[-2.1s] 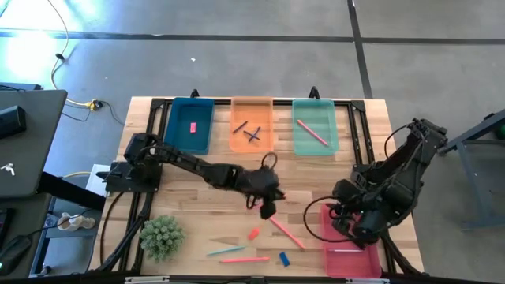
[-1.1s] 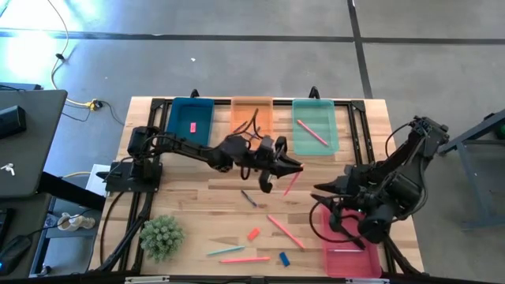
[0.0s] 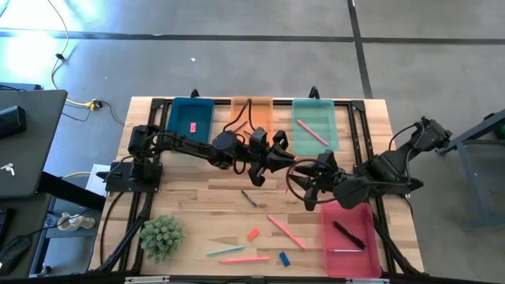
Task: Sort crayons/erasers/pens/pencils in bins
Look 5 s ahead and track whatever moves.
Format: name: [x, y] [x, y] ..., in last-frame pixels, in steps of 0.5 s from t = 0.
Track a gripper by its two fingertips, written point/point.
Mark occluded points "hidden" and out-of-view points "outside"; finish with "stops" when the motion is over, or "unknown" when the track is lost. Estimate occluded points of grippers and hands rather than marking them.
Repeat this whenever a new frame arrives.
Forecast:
pink pencil: [291, 175] [290, 174] [290, 174] [295, 175] [306, 161] [307, 141] [310, 124] [314, 121] [315, 125] [316, 129] [315, 133]
robot's left gripper: [297, 161]/[297, 162] [297, 160]/[297, 160] [300, 158]/[297, 163] [295, 154]/[290, 160] [293, 141]/[291, 145] [293, 130]/[293, 132] [283, 122]/[283, 124] [269, 111]/[269, 112] [249, 115]/[250, 117] [242, 128]/[242, 129] [230, 146]/[231, 147]
robot's right gripper: [289, 175]/[292, 169] [287, 171]/[287, 170] [286, 172]/[286, 172] [291, 174]/[291, 174] [303, 160]/[303, 160] [314, 135]/[314, 135] [316, 116]/[316, 115] [310, 112]/[310, 112] [312, 121]/[312, 121] [310, 123]/[310, 123] [309, 125]/[312, 123]

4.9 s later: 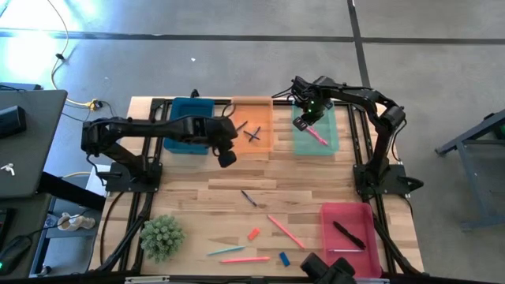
robot's left gripper: [233, 144]/[233, 145] [223, 151]/[223, 153] [231, 154]/[231, 156] [243, 156]/[241, 164] [250, 179]/[246, 186] [249, 190]/[246, 196] [247, 193]/[244, 199] [246, 195]/[244, 198] [246, 197]/[245, 198] [248, 193]/[248, 193] [257, 171]/[257, 171]
robot's right gripper: [309, 125]/[311, 124] [311, 123]/[315, 120] [304, 122]/[309, 120] [301, 131]/[306, 129] [301, 135]/[307, 132] [299, 137]/[305, 135] [299, 136]/[305, 134] [300, 136]/[305, 134] [298, 142]/[304, 139] [299, 148]/[305, 145] [306, 142]/[312, 140]

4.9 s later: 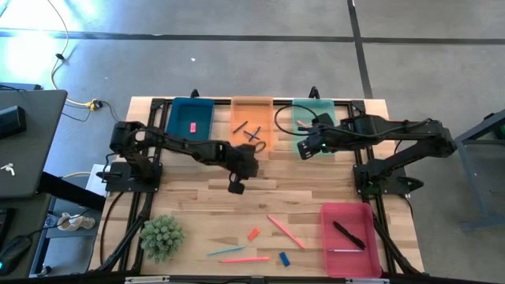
dark purple crayon: hidden hidden [254, 127] [255, 132] hidden hidden hidden [238, 140] stops
robot's left gripper: [255, 177]/[255, 177] [257, 133]/[257, 134] [251, 129]/[252, 129] [251, 135]/[252, 136] [249, 130]/[251, 135] [248, 113]/[250, 118] [235, 131]/[236, 136] [230, 136]/[230, 142] [222, 126]/[223, 132] [222, 125]/[223, 131] [218, 130]/[219, 135]
robot's right gripper: [305, 143]/[311, 141] [306, 142]/[312, 139] [306, 142]/[312, 138] [306, 142]/[312, 139] [302, 151]/[307, 149] [288, 156]/[292, 152] [281, 153]/[285, 147] [288, 190]/[291, 184] [294, 228]/[297, 221] [295, 238]/[300, 230] [296, 248]/[301, 239]

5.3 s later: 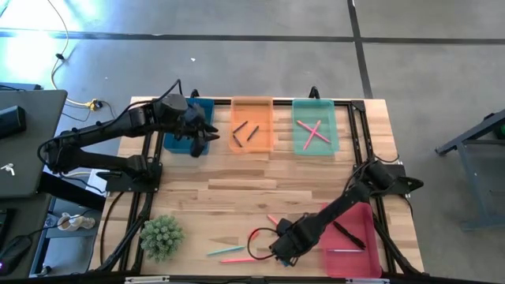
pink pencil: [286, 232] [286, 232] [285, 232] [283, 234] [281, 235] [273, 225] [270, 195] [286, 156] [310, 119] [311, 115] [308, 120]
robot's left gripper: [218, 132]/[219, 137] [219, 135]/[220, 140] [219, 135]/[220, 140] [215, 139]/[216, 144] [212, 142]/[213, 147] [212, 142]/[213, 147] [212, 142]/[213, 147] [212, 141]/[213, 147] [215, 140]/[216, 145] [223, 138]/[227, 145] [239, 143]/[243, 150]
robot's right gripper: [296, 247]/[301, 239] [299, 249]/[303, 241] [301, 251]/[305, 244] [304, 247]/[305, 246] [299, 248]/[299, 247] [288, 242]/[288, 241] [285, 209]/[285, 209] [298, 176]/[298, 176] [319, 145]/[319, 145] [324, 139]/[324, 139] [322, 139]/[322, 139]

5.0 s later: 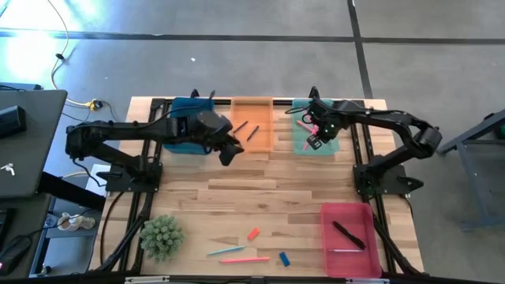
robot's left gripper: [239, 143]/[243, 150] [248, 152]/[251, 161] [245, 155]/[248, 165] [238, 167]/[241, 177] [218, 169]/[223, 179] [211, 170]/[216, 179] [202, 161]/[208, 169] [198, 148]/[206, 155] [192, 144]/[198, 152] [187, 139]/[192, 148] [191, 138]/[196, 147]
robot's right gripper: [322, 139]/[322, 139] [322, 139]/[324, 138] [318, 135]/[322, 132] [315, 127]/[320, 124] [309, 140]/[314, 138] [302, 170]/[307, 167] [289, 189]/[291, 187] [283, 189]/[283, 189] [284, 207]/[284, 207] [284, 229]/[289, 226] [280, 242]/[290, 237]

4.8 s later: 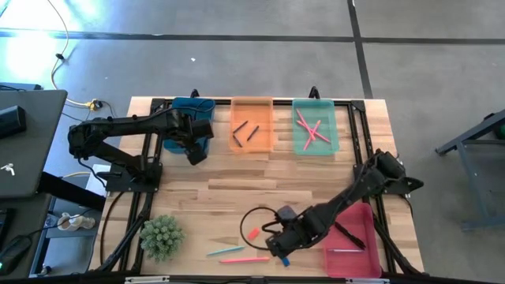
blue eraser: [284, 259] hidden hidden hidden hidden hidden hidden hidden hidden hidden [261, 241]
robot's left gripper: [188, 139]/[193, 147] [191, 138]/[196, 147] [191, 138]/[196, 147] [191, 138]/[196, 147] [191, 138]/[196, 147] [191, 138]/[196, 147] [191, 138]/[196, 147] [191, 138]/[196, 147] [192, 142]/[197, 151] [199, 150]/[201, 160] [217, 158]/[216, 168]
robot's right gripper: [280, 241]/[290, 235] [279, 255]/[289, 250] [282, 261]/[289, 257] [281, 262]/[288, 258] [281, 261]/[291, 257] [287, 261]/[297, 258] [292, 260]/[299, 258] [291, 259]/[297, 258] [290, 259]/[294, 258] [275, 254]/[279, 253] [266, 234]/[269, 233]

